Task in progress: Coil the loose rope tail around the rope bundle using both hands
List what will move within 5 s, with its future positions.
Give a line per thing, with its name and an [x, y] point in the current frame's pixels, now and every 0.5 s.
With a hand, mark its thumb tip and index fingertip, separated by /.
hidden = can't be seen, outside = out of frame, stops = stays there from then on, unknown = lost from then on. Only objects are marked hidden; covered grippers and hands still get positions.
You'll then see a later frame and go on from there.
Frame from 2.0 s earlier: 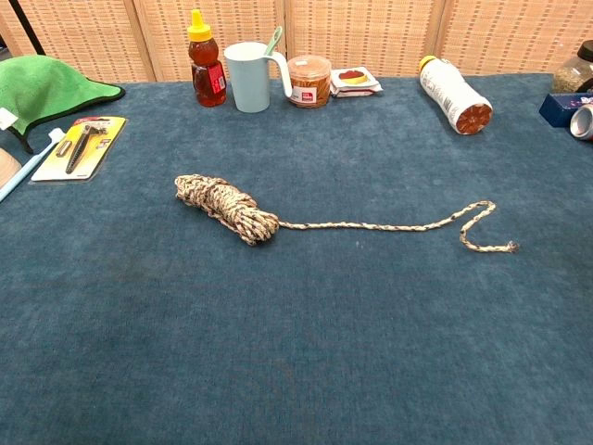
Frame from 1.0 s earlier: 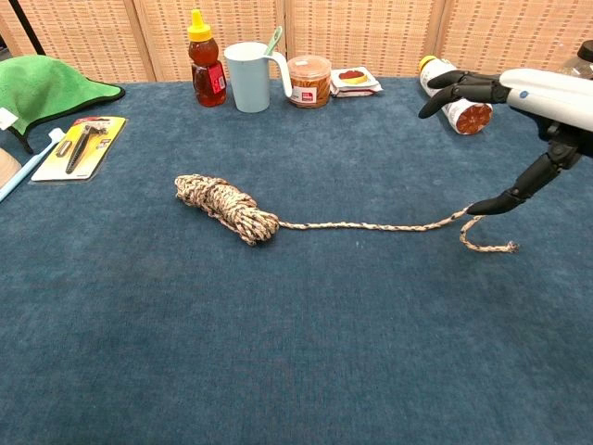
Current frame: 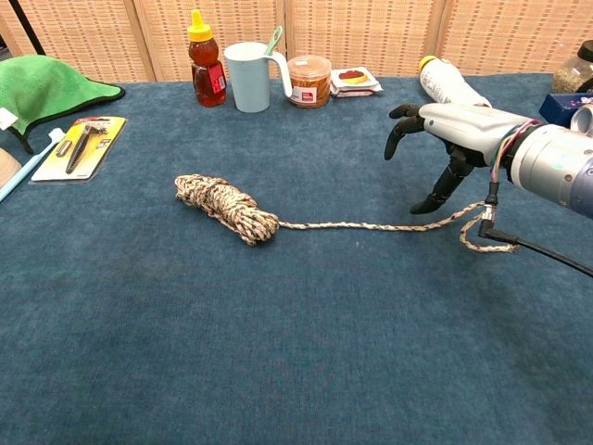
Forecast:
left robot hand: outside outside outside outside outside outside outside [32, 190]/[103, 72] [102, 194]/[182, 105] [171, 207]/[251, 144] [196, 211]/[244, 178]
right robot hand: [412, 210]/[387, 158] [433, 213]/[417, 180] [442, 223]/[432, 199] [440, 222]/[437, 208] [438, 221]/[439, 212] [438, 220]/[439, 213] [442, 219]/[442, 213] [454, 212]/[453, 206] [462, 209]/[462, 202] [467, 206]/[466, 200] [470, 207]/[470, 200]

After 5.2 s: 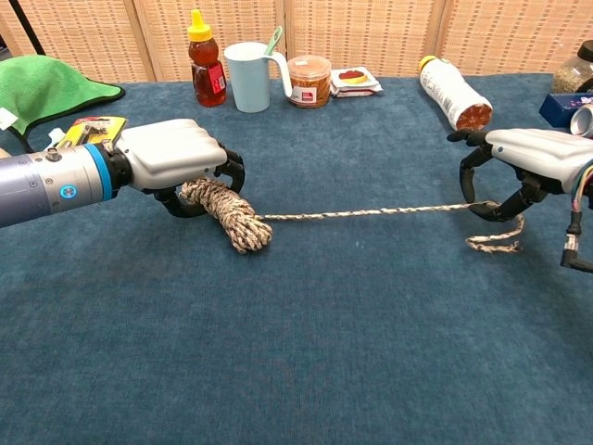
braided rope bundle with tail: [249, 219] [250, 174] [259, 132] [289, 130] [323, 147] [344, 160] [349, 164] [349, 177] [350, 184] [351, 178] [360, 149]
left robot hand: [203, 210]/[233, 193] [202, 168]/[230, 145] [209, 126]/[233, 99] [242, 123]/[263, 98] [282, 141]/[302, 116] [309, 159]/[327, 135] [316, 173]/[335, 153] [318, 189]/[339, 167] [317, 195]/[338, 174] [311, 185]/[336, 163] [315, 154]/[342, 126]
right robot hand: [471, 208]/[471, 201] [462, 207]/[462, 201] [450, 208]/[449, 201] [427, 192]/[425, 184] [393, 148]/[391, 139] [362, 92]/[361, 84] [342, 42]/[343, 34] outside outside [419, 19]/[421, 13] [419, 67]/[421, 60]

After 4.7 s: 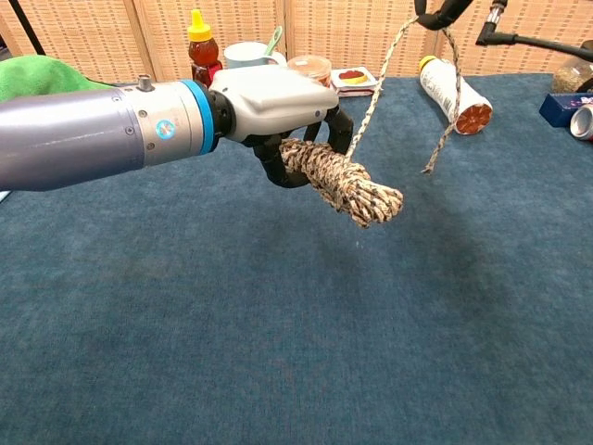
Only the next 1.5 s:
braided rope bundle with tail: [352, 173] [366, 133] [364, 103] [364, 86]
left robot hand: [308, 179]/[336, 156] [320, 137]/[346, 106] [319, 105]/[338, 72] [320, 88]/[335, 53]
right robot hand: [419, 19]/[421, 13] [420, 98]/[421, 92] [420, 149]/[421, 142] [422, 178]/[422, 172]

